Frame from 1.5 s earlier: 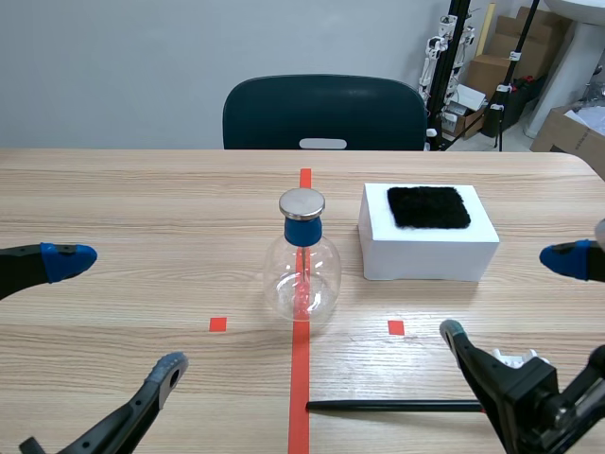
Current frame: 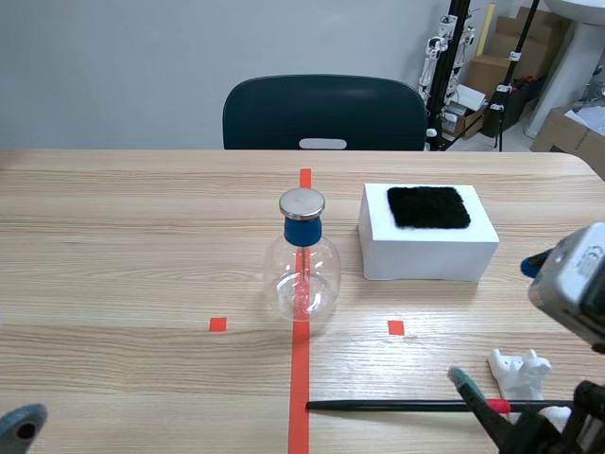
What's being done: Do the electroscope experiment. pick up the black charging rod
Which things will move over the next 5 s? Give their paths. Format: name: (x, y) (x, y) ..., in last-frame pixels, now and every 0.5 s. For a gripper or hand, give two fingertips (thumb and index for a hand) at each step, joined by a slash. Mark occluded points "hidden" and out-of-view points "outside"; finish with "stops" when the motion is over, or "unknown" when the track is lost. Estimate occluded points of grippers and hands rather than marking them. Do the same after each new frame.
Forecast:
black charging rod with red band: (457, 406) (457, 406) (457, 406) (457, 406) (457, 406) (457, 406) (456, 406) (456, 407) (456, 407) (459, 402) (472, 388)
robot's left gripper: (4, 330)/(45, 425) (36, 351)/outside (52, 359)/outside (44, 357)/(66, 444) (46, 365)/(74, 450) (38, 363)/(70, 444) (37, 366)/(70, 449) (39, 367)/outside stops
robot's right gripper: (456, 366)/(526, 273) (519, 412)/(504, 288) (531, 444)/(494, 329) outside/(474, 349) outside/(467, 362) outside/(472, 365) outside/(473, 365) (495, 427)/(484, 395) (491, 417)/(487, 405) (491, 413)/(487, 401) (516, 393)/(510, 379)

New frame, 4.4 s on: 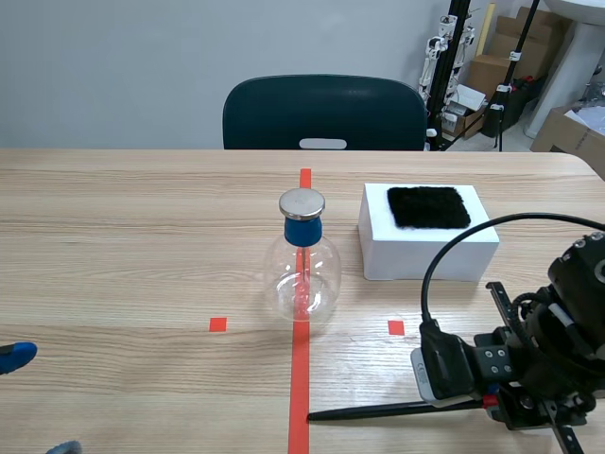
black charging rod with red band: (457, 405) (469, 391) (475, 298) (450, 224) (421, 213) (392, 217) (364, 220) (363, 219) (364, 225) stops
human hand: outside outside outside outside outside outside (0, 138)/(3, 137) outside outside (48, 103)/(58, 99) (84, 72)/(92, 67)
robot's right gripper: (491, 413)/(487, 401) (509, 401)/(503, 388) (514, 305)/(512, 292) (492, 221)/(497, 206) (461, 213)/(468, 197) (441, 202)/(446, 186) (425, 207)/(429, 192) (428, 206)/(432, 191) (427, 214)/(431, 199) stops

